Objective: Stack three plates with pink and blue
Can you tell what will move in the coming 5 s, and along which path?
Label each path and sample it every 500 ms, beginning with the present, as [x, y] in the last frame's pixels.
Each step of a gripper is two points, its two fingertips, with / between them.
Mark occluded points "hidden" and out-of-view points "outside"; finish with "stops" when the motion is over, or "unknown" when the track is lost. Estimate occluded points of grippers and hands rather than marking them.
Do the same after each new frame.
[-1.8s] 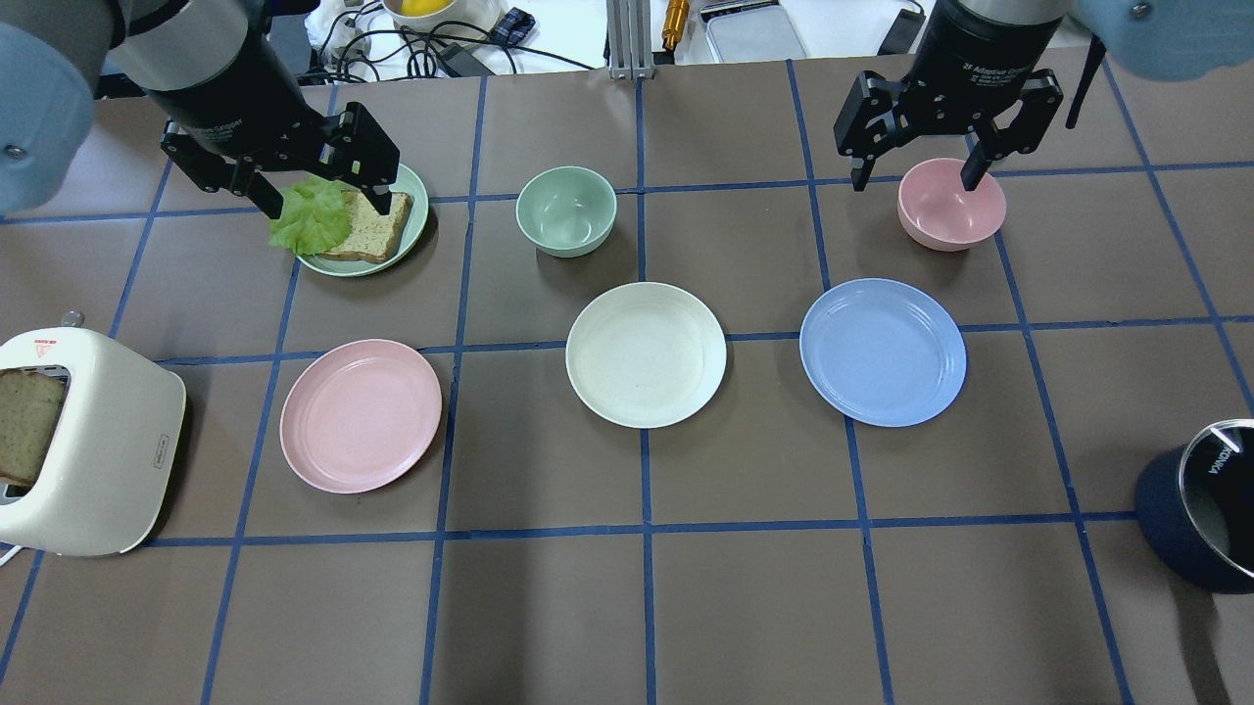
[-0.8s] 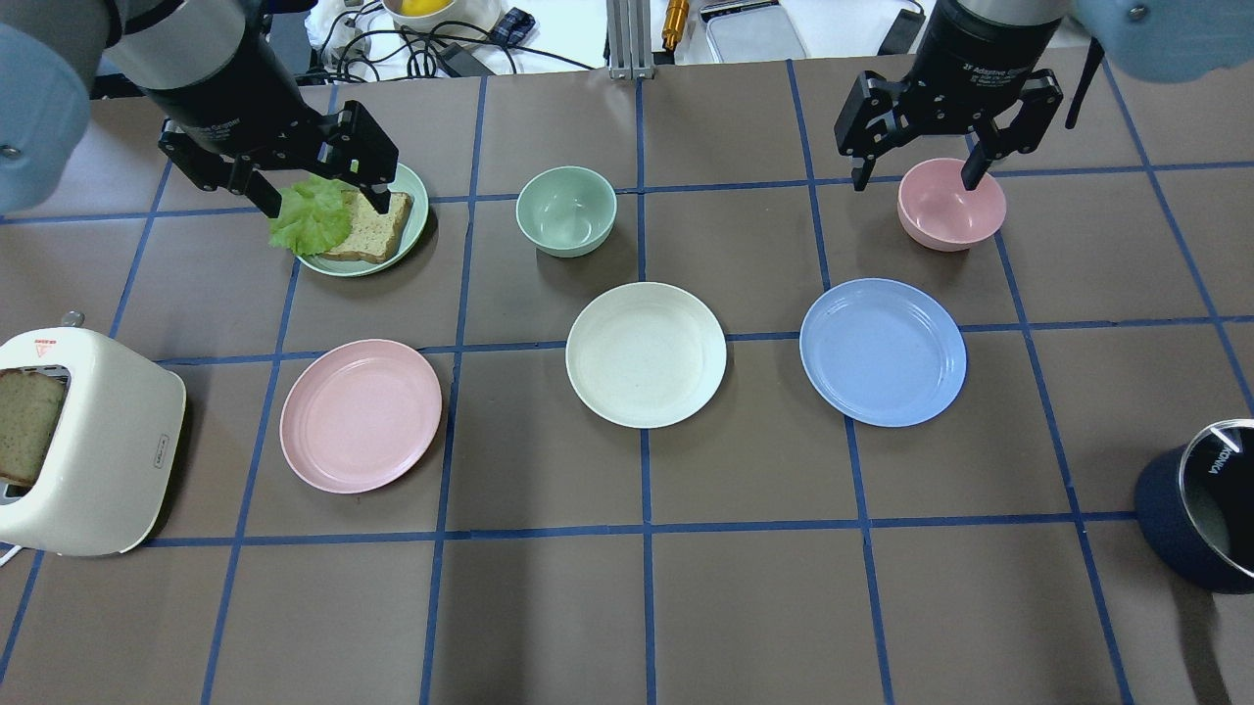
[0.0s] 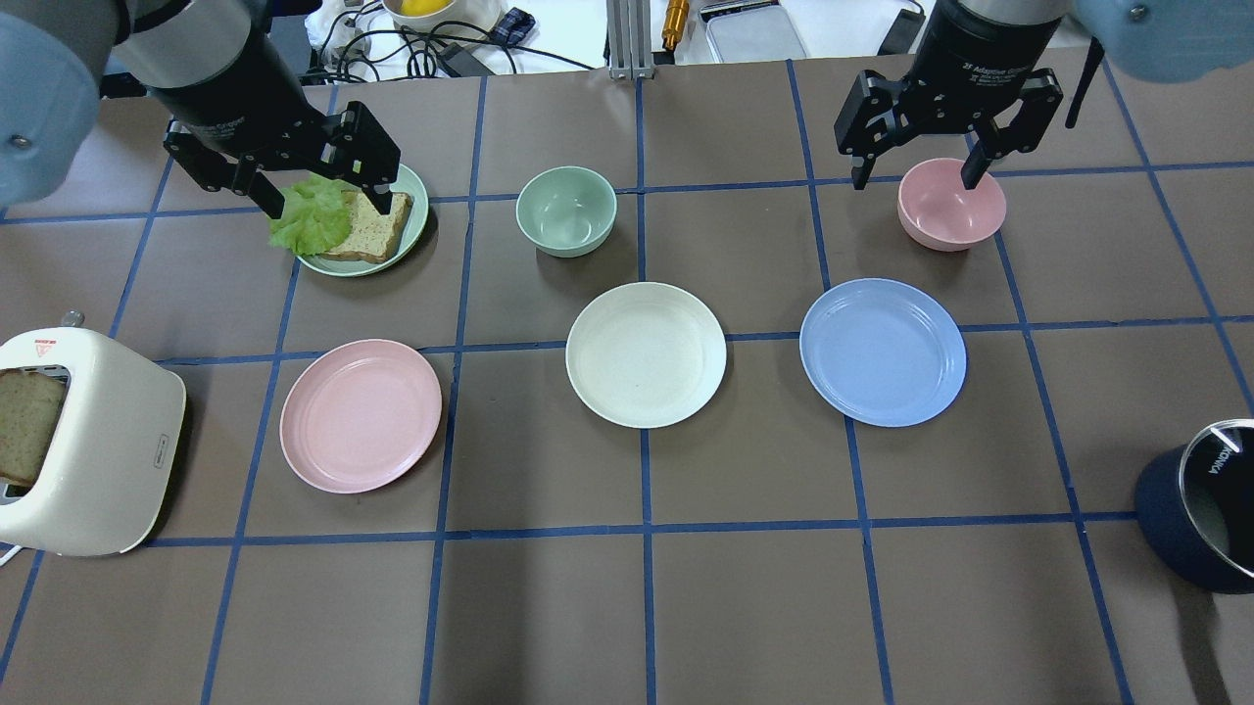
pink plate: [361, 415] [361, 415] [361, 415] [361, 415] [361, 415] [359, 403] [427, 386] [518, 369] [608, 351] [637, 350] [643, 354]
robot's left gripper: [284, 215]/[384, 210] [324, 274]/[414, 268] [381, 360]/[455, 356] [404, 411]/[472, 408] [432, 414]/[453, 413] [436, 391]/[443, 391] [517, 313]/[520, 313] [651, 295]/[655, 295] [695, 303]/[698, 302] [701, 323]/[721, 320] [659, 278]/[728, 265]
robot's right gripper: [860, 183]/[960, 183] [860, 183]/[961, 183] [881, 181]/[981, 178] [936, 190]/[1032, 188] [970, 221]/[1061, 221] [971, 267]/[1055, 266] [954, 301]/[1032, 298] [945, 315]/[1014, 311] [944, 338]/[1009, 334] [940, 348]/[1003, 343] [941, 347]/[998, 344]

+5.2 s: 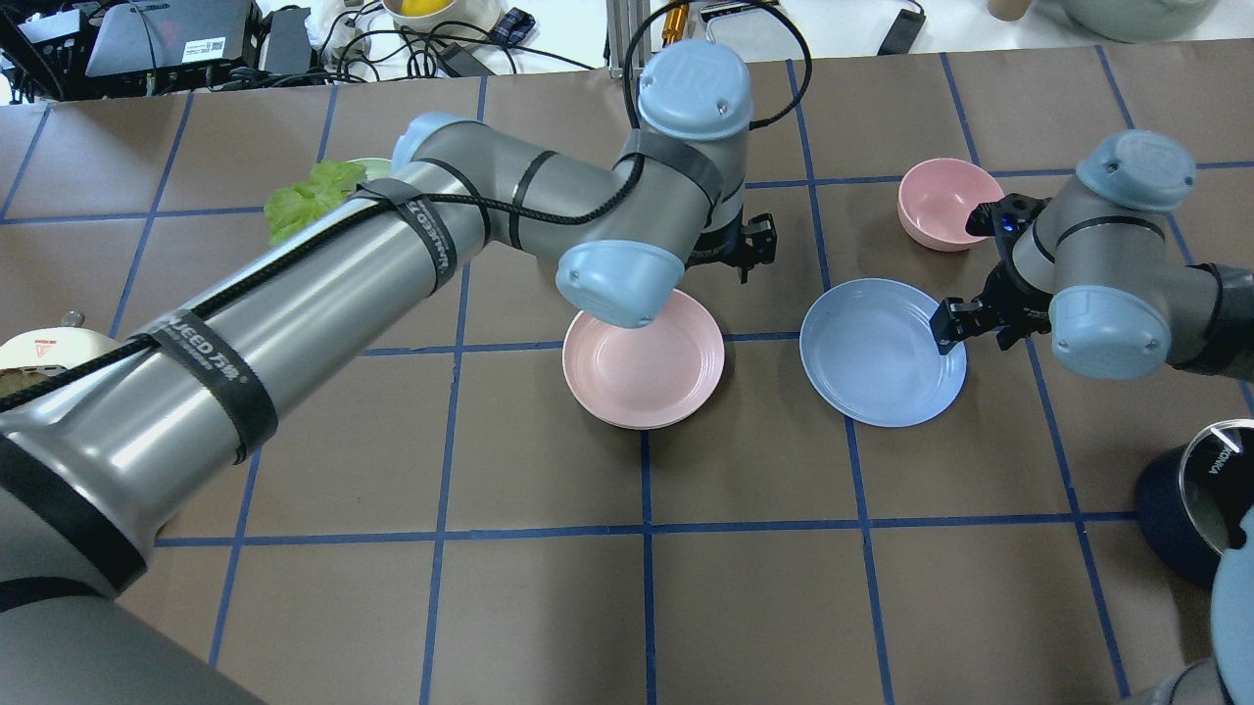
blue plate: [882, 352] [882, 352] [882, 352] [891, 349] [894, 341] [890, 305] [859, 283] [797, 277] [752, 282] [731, 289] [694, 310]
robot's left gripper: [596, 240]/[675, 224] [435, 212]/[522, 189] [388, 191]/[483, 172] [364, 200]/[461, 183] [342, 200]/[440, 184] [335, 200]/[432, 192] [330, 201]/[428, 194] stops
robot's right gripper: [942, 347]/[996, 344] [946, 345]/[991, 343] [951, 343]/[986, 341] [968, 341]/[970, 341] [970, 329]/[972, 329] [977, 295]/[979, 295] [942, 274]/[944, 274] [878, 273]/[880, 273] [832, 284]/[835, 284] [799, 301]/[801, 301] [771, 318]/[773, 319]

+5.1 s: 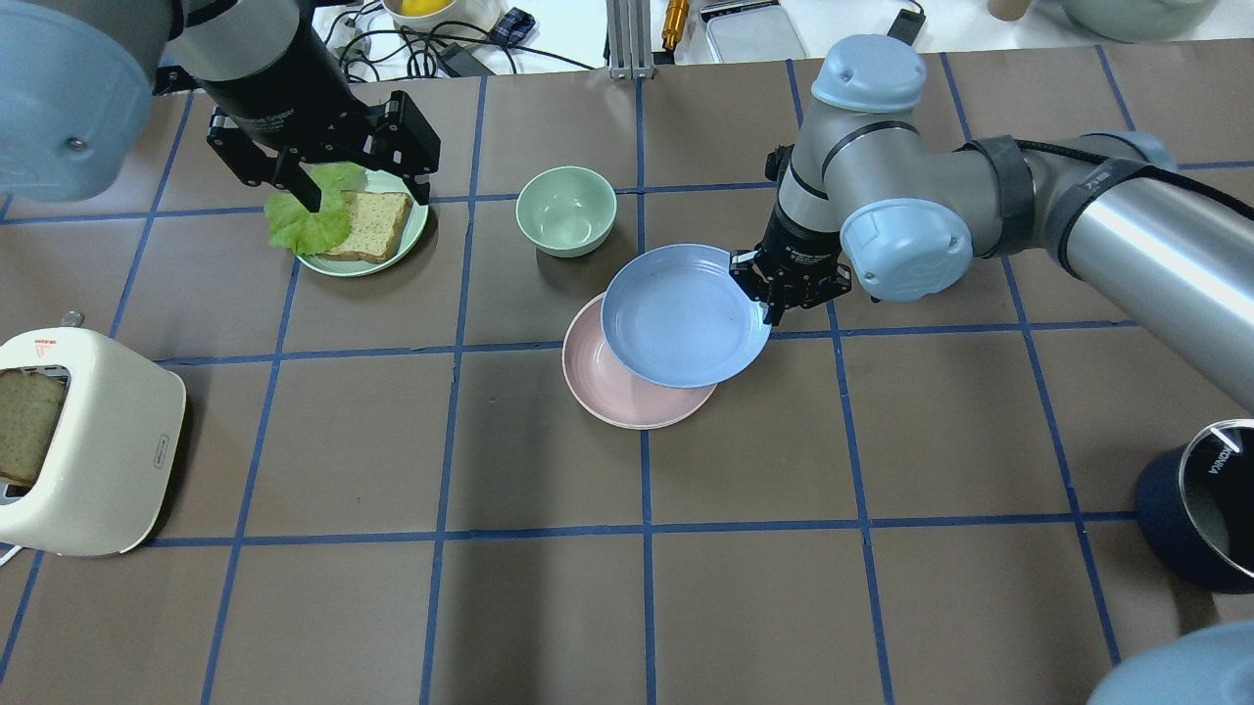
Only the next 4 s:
blue plate: [686, 315] [661, 329] [654, 336] [650, 335] [640, 337] [634, 338] [634, 336] [638, 343] [643, 351]
robot's right gripper: [765, 321]/[768, 321] [741, 333]/[744, 334] [733, 343]/[736, 344] [729, 344]/[731, 345] [720, 347]/[722, 348] [712, 348]/[715, 348] [714, 346]/[716, 347] [714, 346]/[720, 348] [708, 339]/[728, 344]

